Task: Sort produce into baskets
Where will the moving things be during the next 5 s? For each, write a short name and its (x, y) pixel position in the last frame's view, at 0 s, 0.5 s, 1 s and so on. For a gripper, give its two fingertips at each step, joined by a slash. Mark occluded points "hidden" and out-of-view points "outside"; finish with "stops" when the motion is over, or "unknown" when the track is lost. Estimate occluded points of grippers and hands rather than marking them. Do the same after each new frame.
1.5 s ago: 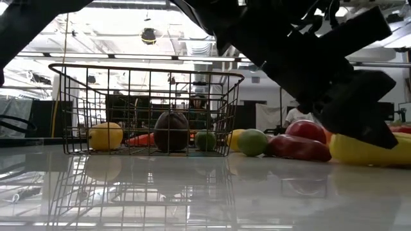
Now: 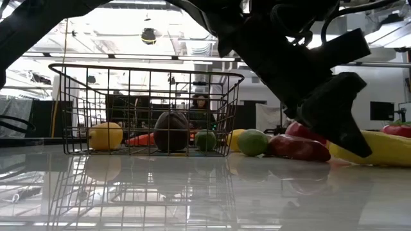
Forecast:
yellow corn cob: (376, 148) (319, 123) (263, 98) (212, 90) (187, 139) stops
robot's left gripper: (359, 146)/(372, 154) (341, 75)/(350, 76) (257, 69)/(261, 69) (199, 82)/(204, 84) (190, 81)/(198, 84) (230, 54)/(237, 48) (241, 19)/(245, 18) outside outside outside outside
robot's right gripper: outside outside outside outside outside outside/(293, 0) (273, 21)/(277, 35) (273, 70)/(276, 79) (312, 70)/(319, 85) (354, 138)/(354, 130) (354, 131)/(352, 118)

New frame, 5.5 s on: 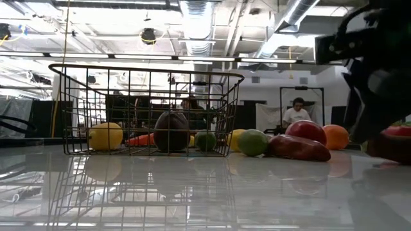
dark red chili pepper: (394, 147) (396, 148) (387, 131) (329, 72) (263, 60) (227, 95) (190, 131) (183, 138) stops
robot's right gripper: (356, 142)/(348, 124) (361, 155)/(357, 145) (354, 136)/(352, 133) (273, 65)/(273, 62) (215, 40)/(216, 38) (173, 36)/(175, 35) (178, 55)/(185, 54) (249, 79)/(255, 74) (289, 110)/(297, 105) (295, 118)/(301, 115) (272, 114)/(276, 117)

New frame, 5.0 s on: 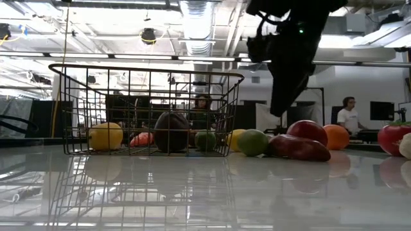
light green lime: (252, 142) (252, 142) (251, 143) (243, 144) (251, 129) (256, 79) (232, 47) (213, 113) (211, 140) stops
robot's right gripper: (272, 114)/(276, 117) (254, 123)/(260, 123) (246, 133)/(254, 131) (239, 158)/(247, 153) (241, 130)/(248, 129) (252, 80)/(259, 83) (220, 19)/(227, 35) (201, 36)/(209, 54) (258, 85)/(267, 87) (257, 117)/(265, 119) (245, 126)/(251, 123)

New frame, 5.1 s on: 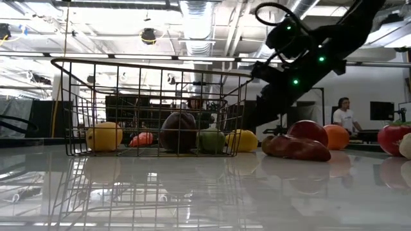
yellow lemon: (241, 141) (243, 141) (249, 116) (244, 88) (222, 107) (200, 127) (186, 139) stops
red pomegranate: (307, 137) (307, 137) (307, 137) (307, 137) (307, 137) (307, 137) (307, 137) (303, 137) (295, 133) (271, 91) (229, 45)
robot's right gripper: (241, 128)/(247, 124) (236, 141)/(241, 135) (262, 129)/(263, 121) (219, 43)/(226, 50) (199, 57)/(208, 66) (262, 81)/(272, 86) (292, 113)/(303, 112) (296, 137)/(309, 132) (290, 133)/(300, 129) (270, 88)/(280, 88) (221, 11)/(231, 26)

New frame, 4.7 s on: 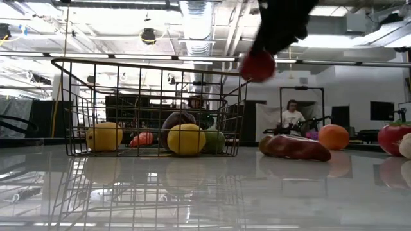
yellow lemon: (186, 139) (186, 139) (164, 139) (147, 138) stops
red pomegranate: (258, 65) (209, 31) (198, 87) (188, 133) stops
long red pepper: (295, 148) (295, 148) (295, 148) (295, 148) (296, 148) (292, 140) (264, 101) (232, 72) (204, 81) hidden hidden
robot's right gripper: (250, 54)/(261, 60) (207, 14)/(218, 30) (226, 42)/(238, 56) (278, 98)/(294, 104) (276, 134)/(293, 136) (284, 154)/(294, 152) (282, 113)/(291, 112) (220, 68)/(228, 70) (186, 69)/(196, 71) (253, 98)/(263, 93) (323, 111)/(326, 105)

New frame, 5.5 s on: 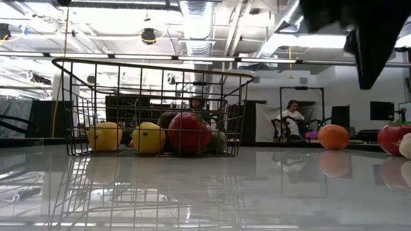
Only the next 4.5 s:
dark green cucumber: hidden hidden hidden hidden hidden hidden (381, 109) (305, 84) hidden hidden
robot's right gripper: (368, 79)/(366, 91) outside outside outside outside outside outside (275, 76)/(285, 80) (214, 31)/(222, 37) (187, 55)/(195, 62)

